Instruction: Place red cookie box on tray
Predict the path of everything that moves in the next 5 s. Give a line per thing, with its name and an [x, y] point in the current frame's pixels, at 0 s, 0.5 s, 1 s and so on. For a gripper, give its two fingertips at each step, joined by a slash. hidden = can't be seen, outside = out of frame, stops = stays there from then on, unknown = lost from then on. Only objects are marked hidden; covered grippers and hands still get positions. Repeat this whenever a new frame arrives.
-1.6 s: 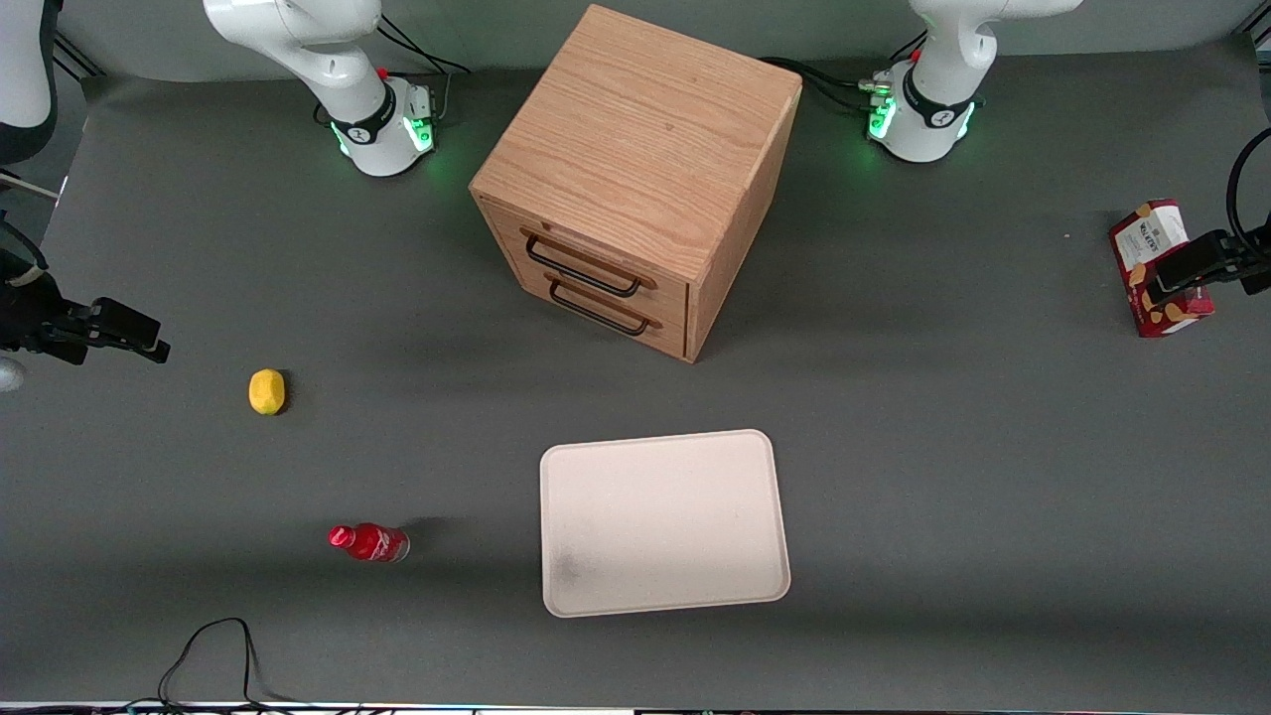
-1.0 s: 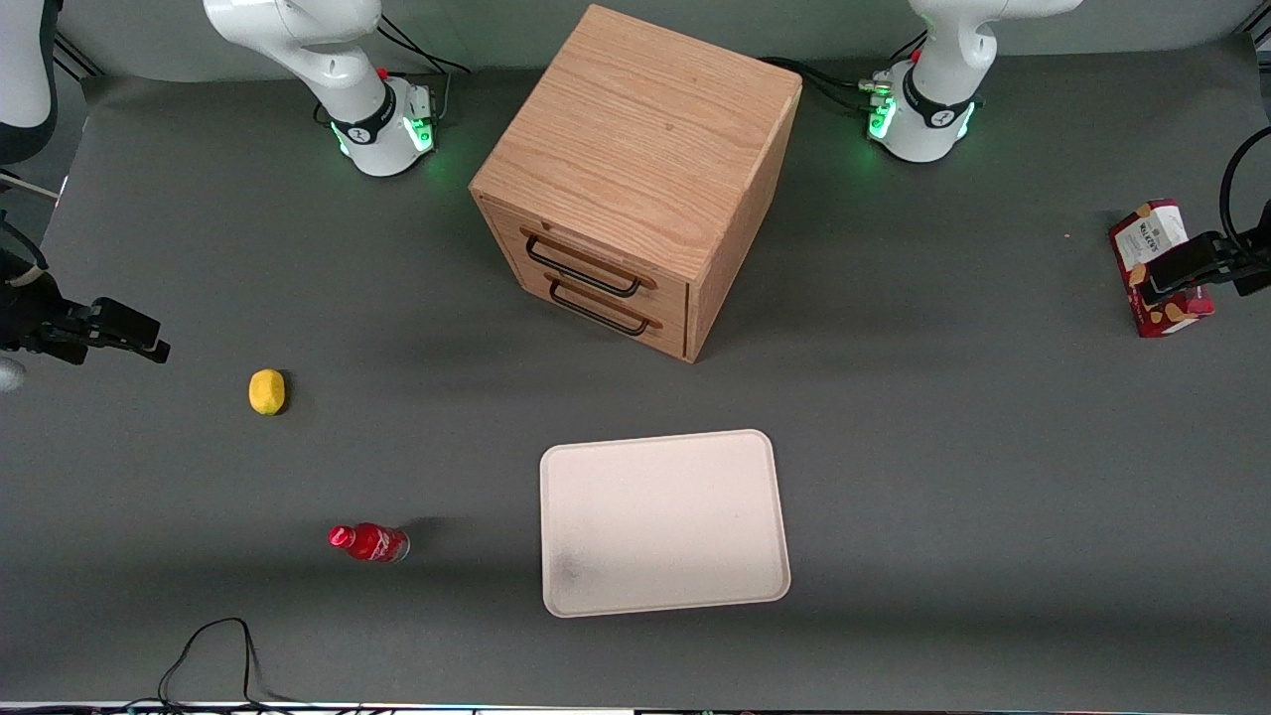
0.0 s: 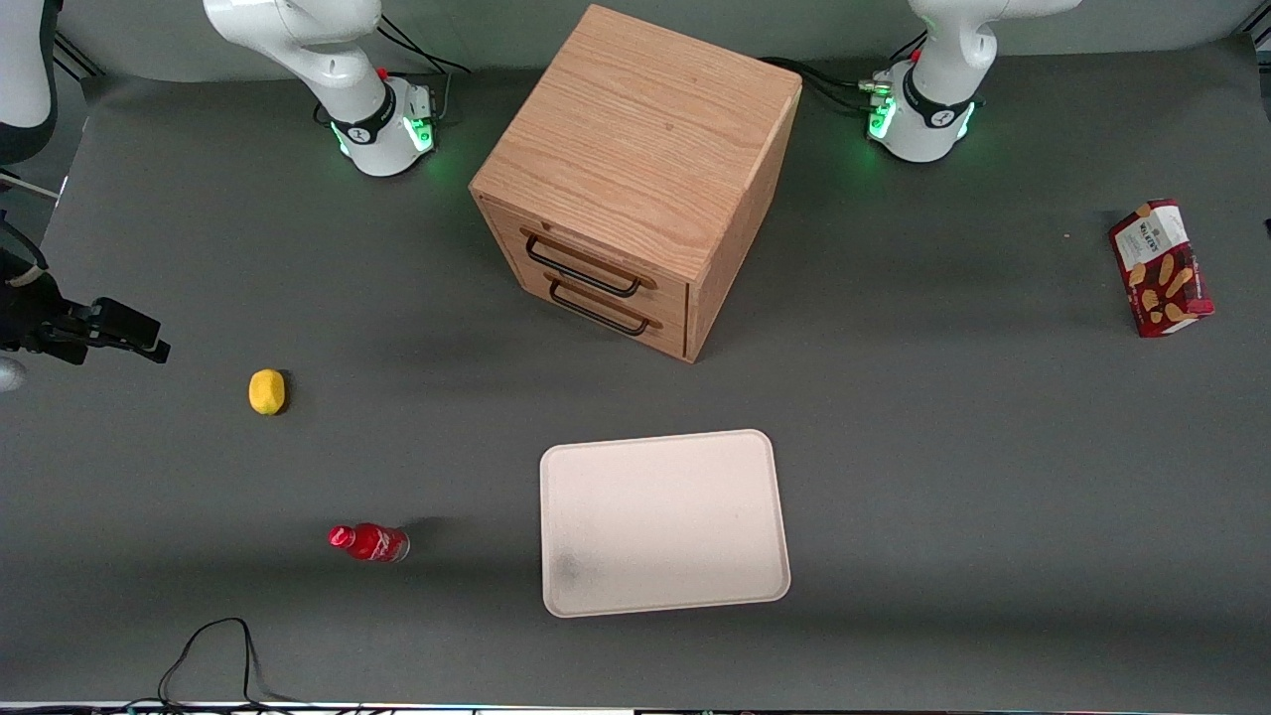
red cookie box: [1162, 268] [1162, 268] [1162, 268] [1162, 268] [1162, 268] [1162, 268] [1162, 268] [1162, 268] [1169, 265] [1206, 251] [1242, 237]
gripper: outside outside outside outside [1233, 198]/outside [1184, 222]/[1241, 214] [1171, 245]/[1228, 236] [1150, 257]/[1203, 248] [1151, 261]/[1186, 254] [1166, 259]/[1167, 259] [1212, 244]/[1214, 244]

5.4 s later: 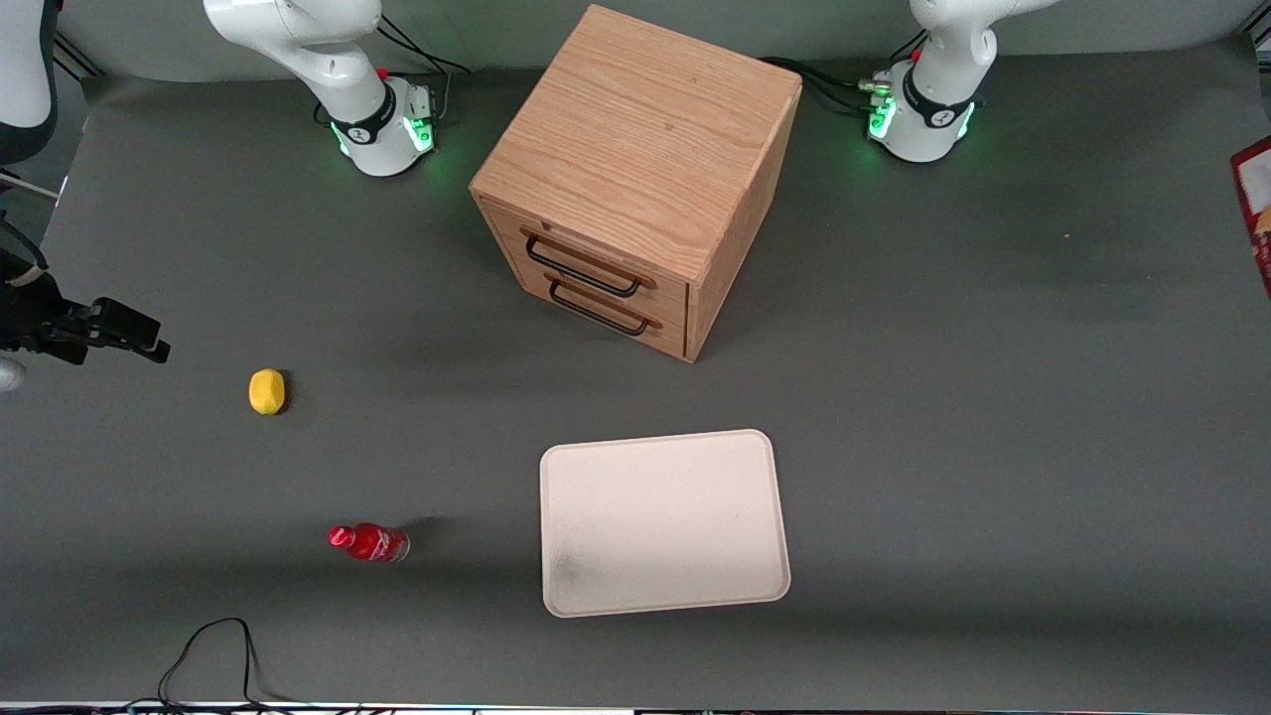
red cookie box: [1269, 219] hidden [1243, 276] [1087, 363] [893, 460] [802, 491] [766, 491] stops
gripper: outside outside [1256, 266]/[1259, 266] [1076, 356]/[1079, 356] [889, 454]/[892, 453] [801, 482]/[803, 482] [760, 483]/[762, 483] [763, 490]/[765, 489] [748, 494]/[779, 489] [734, 494]/[790, 485] [765, 477]/[827, 465]

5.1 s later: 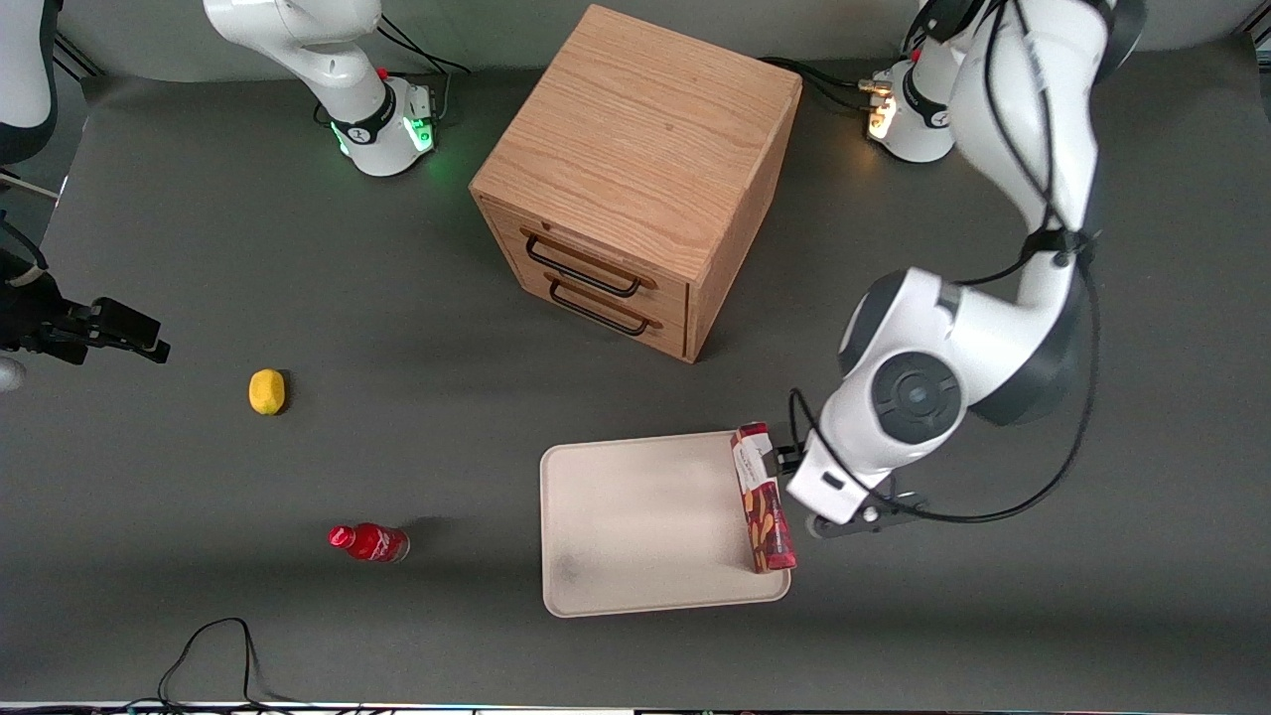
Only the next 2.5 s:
gripper: [784, 467]/[849, 454] [937, 380]/[1010, 367] [1145, 287]/[1227, 271] [1201, 221]/outside [1151, 225]/[1235, 209] [1161, 192]/[1251, 176]

